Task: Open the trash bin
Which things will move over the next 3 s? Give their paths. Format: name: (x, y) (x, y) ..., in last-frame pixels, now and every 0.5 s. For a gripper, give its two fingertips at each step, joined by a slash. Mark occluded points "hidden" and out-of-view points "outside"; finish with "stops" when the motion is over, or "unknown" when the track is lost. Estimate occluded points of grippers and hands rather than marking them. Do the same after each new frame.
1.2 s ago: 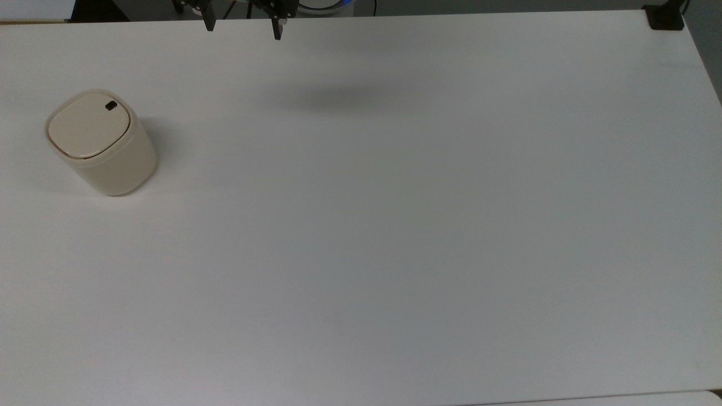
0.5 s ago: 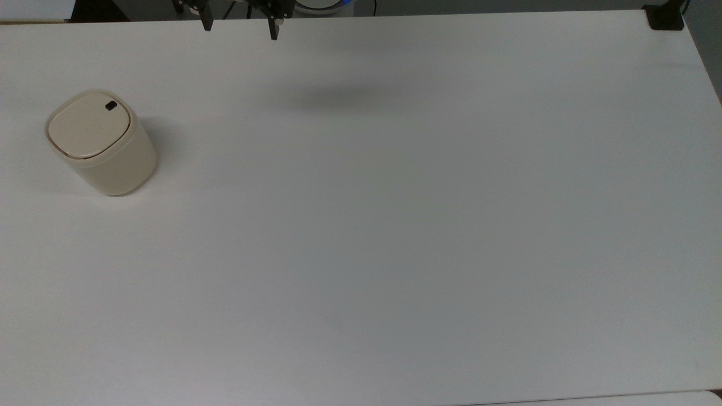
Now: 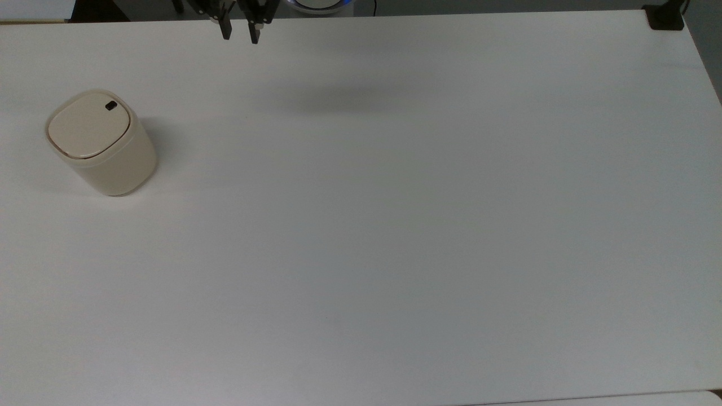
gripper: (229, 40)/(256, 45) (174, 51)/(175, 51) (81, 92)/(82, 92) (96, 120)/(97, 120) (97, 122)/(98, 122) (148, 86)/(157, 89) (209, 40)/(268, 46)

